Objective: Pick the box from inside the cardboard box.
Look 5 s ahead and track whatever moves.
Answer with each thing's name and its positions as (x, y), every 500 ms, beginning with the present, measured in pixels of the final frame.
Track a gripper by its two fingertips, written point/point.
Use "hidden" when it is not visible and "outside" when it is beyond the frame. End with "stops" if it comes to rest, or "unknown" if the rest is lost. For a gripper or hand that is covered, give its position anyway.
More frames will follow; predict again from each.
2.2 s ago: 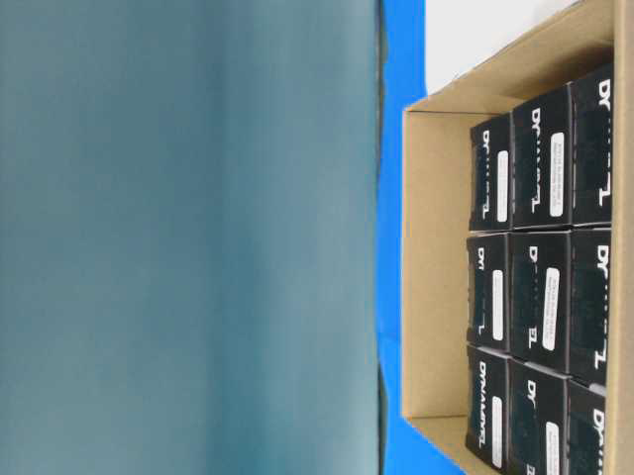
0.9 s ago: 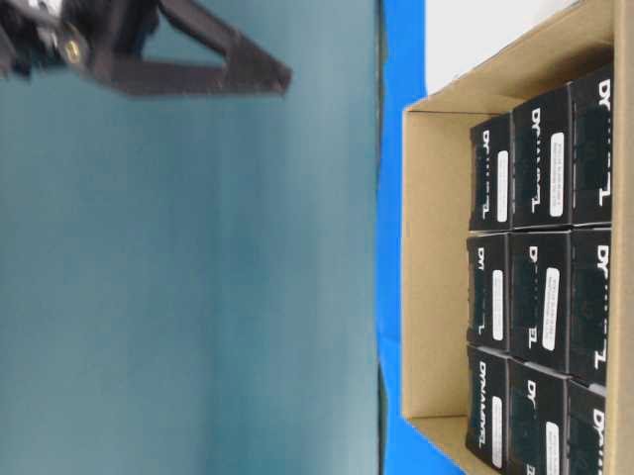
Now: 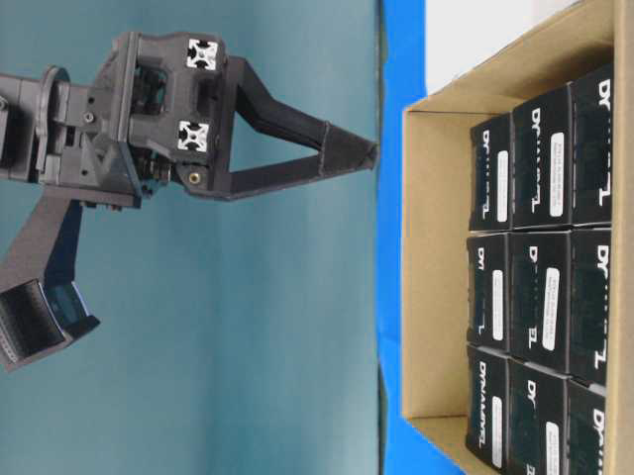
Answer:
small black Dynamixel box: (497, 172) (497, 172) (497, 172) (497, 172) (497, 172) (493, 175) (489, 178) stops
black robot gripper: (376, 154)/(371, 156) (415, 162)/(408, 163) (454, 169)/(446, 170) (504, 179)/(492, 178) (509, 178)/(490, 176) (499, 184)/(484, 182) (488, 187)/(475, 184) (500, 176)/(481, 175) (505, 173)/(484, 172) (501, 184)/(480, 181) (519, 184)/(492, 180)

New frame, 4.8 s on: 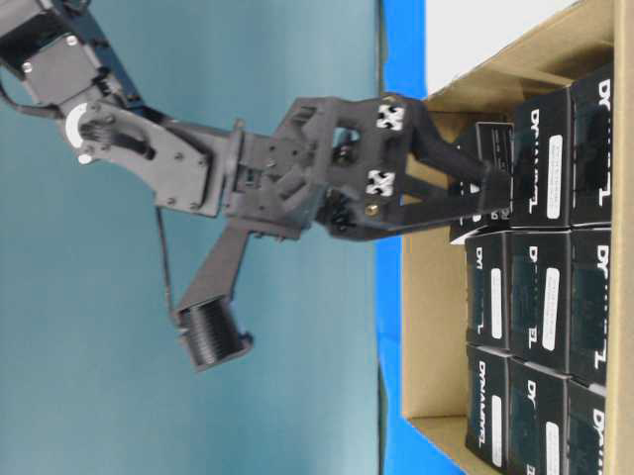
small black Dynamixel box: (487, 180) (490, 174) (463, 181) (225, 158) (303, 106) (384, 53) (440, 21) (455, 20) (470, 19) (479, 18) (479, 18)
black robot gripper: (511, 190)/(484, 184) (531, 173)/(505, 173) (480, 188)/(462, 184) (230, 163)/(217, 164) (313, 106)/(300, 110) (400, 49)/(387, 55) (454, 15)/(438, 25) (455, 17)/(432, 35) (457, 19)/(427, 44) (383, 25)/(357, 53) (222, 28)/(210, 45)

